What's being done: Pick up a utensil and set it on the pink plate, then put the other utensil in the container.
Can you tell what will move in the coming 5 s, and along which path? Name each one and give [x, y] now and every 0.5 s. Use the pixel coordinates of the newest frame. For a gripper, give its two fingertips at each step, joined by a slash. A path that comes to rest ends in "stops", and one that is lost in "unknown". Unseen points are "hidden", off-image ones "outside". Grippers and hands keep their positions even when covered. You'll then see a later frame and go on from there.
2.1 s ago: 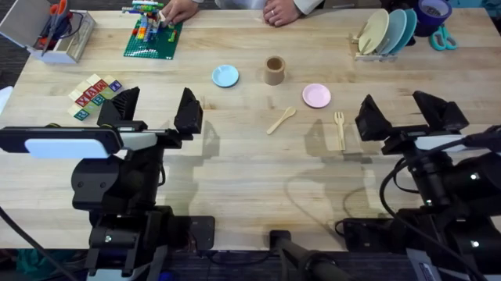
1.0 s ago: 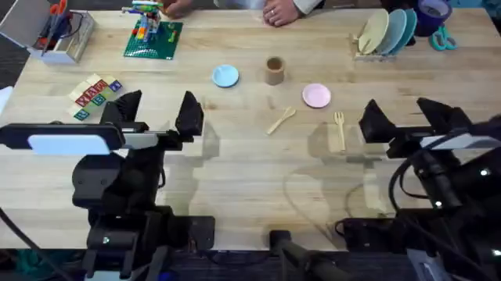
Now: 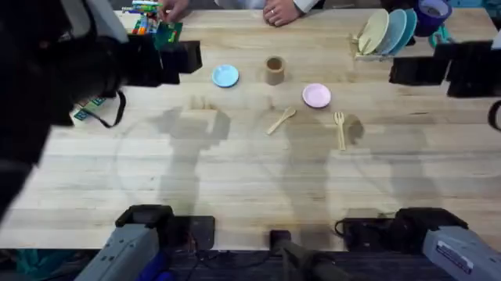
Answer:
left gripper: [152, 66]/[200, 64] [160, 59]/[204, 59] stops
right gripper: [391, 80]/[438, 75] [381, 83]/[431, 84] [380, 83]/[431, 86] [379, 85]/[429, 88] [366, 97]/[413, 101] [358, 101]/[403, 104] [343, 110]/[383, 112] [328, 119]/[362, 120] [325, 124]/[354, 124] [325, 127]/[349, 127] [330, 127]/[348, 127]

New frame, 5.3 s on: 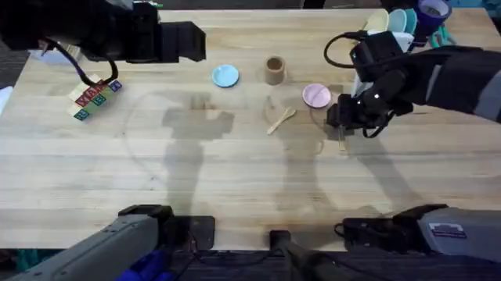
wooden fork: [341, 130] [341, 129] [340, 122] [340, 105] [337, 88] [333, 83] [325, 89] [322, 92] stops
right gripper: [333, 127]/[348, 127] [336, 127]/[345, 128] [338, 120]/[343, 121] [337, 101]/[343, 102] [334, 85]/[340, 86] [330, 79]/[336, 80] [322, 86]/[328, 86] [317, 88]/[327, 88] [312, 88]/[328, 88] [307, 88]/[328, 86] [303, 85]/[329, 82]

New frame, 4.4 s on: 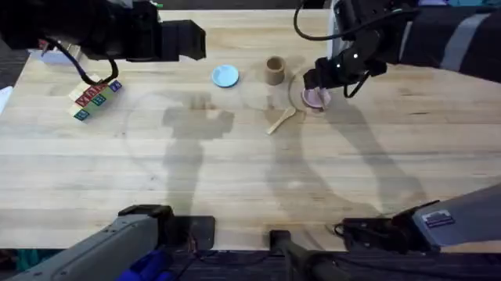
left gripper: [160, 57]/[204, 57] [160, 56]/[204, 56] [160, 55]/[204, 55] [160, 55]/[204, 55] [160, 55]/[204, 55] [153, 52]/[196, 54] [144, 51]/[187, 54] [136, 51]/[180, 54] stops
right gripper: [308, 88]/[328, 87] [304, 85]/[329, 83] [300, 82]/[331, 78] [292, 80]/[330, 75] [271, 84]/[306, 86] [271, 90]/[310, 105] [267, 92]/[304, 110] [265, 94]/[298, 115] [265, 100]/[295, 121] [265, 104]/[294, 125] [273, 112]/[290, 125]

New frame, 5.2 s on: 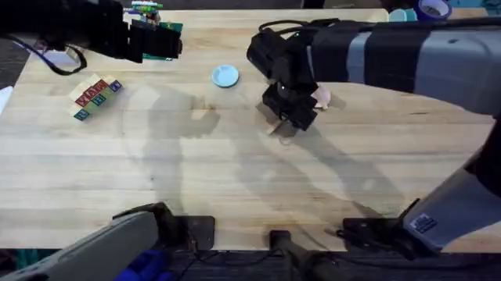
wooden spoon: [283, 121] [284, 120] [284, 119] [287, 106] [302, 83] [318, 56] [325, 27] [329, 10] hidden hidden hidden
left gripper: [136, 51]/[180, 54] [136, 51]/[180, 54] [136, 51]/[180, 54] [136, 51]/[180, 54] [137, 49]/[180, 53] [145, 38]/[185, 45] [167, 19]/[198, 37] [193, 9]/[213, 38] [209, 12]/[225, 43] [217, 22]/[230, 52] [227, 30]/[237, 59]
right gripper: [278, 116]/[287, 123] [281, 119]/[286, 123] [281, 118]/[286, 122] [286, 102]/[290, 106] [302, 77]/[307, 81] [316, 50]/[322, 52] [322, 23]/[328, 25] [326, 7]/[332, 9] outside outside outside

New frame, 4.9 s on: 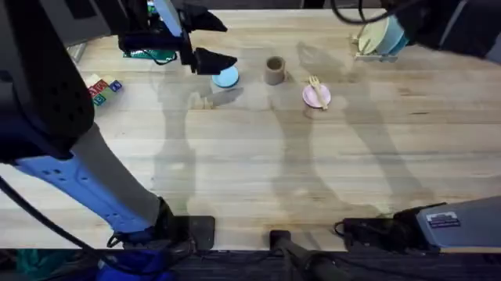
wooden spoon: hidden hidden [290, 2] [284, 7] [276, 21] [275, 34] [274, 38] [272, 40] [270, 48] [271, 55] [270, 64]
right gripper: outside outside [290, 0]/[289, 2] [283, 4]/[282, 8] [274, 19]/[273, 23] [272, 32]/[272, 36] [272, 36]/[271, 40] [270, 38]/[269, 42] [268, 45]/[267, 49] [269, 51]/[268, 56] [274, 43]/[265, 66]

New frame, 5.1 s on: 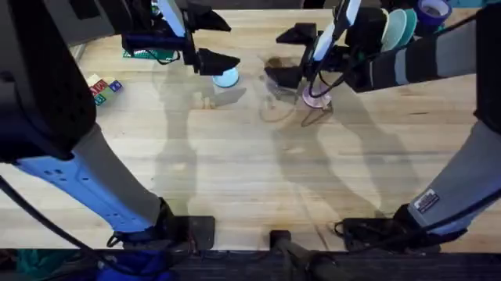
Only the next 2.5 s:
left gripper: [231, 30]/[240, 60] [231, 30]/[240, 60] [231, 30]/[240, 60] [231, 30]/[240, 60] [232, 29]/[241, 59] [217, 11]/[232, 35]
right gripper: [276, 41]/[264, 69] [276, 36]/[263, 66] [281, 12]/[265, 43] [296, 0]/[277, 28] [308, 22]/[286, 41] [313, 43]/[299, 54]

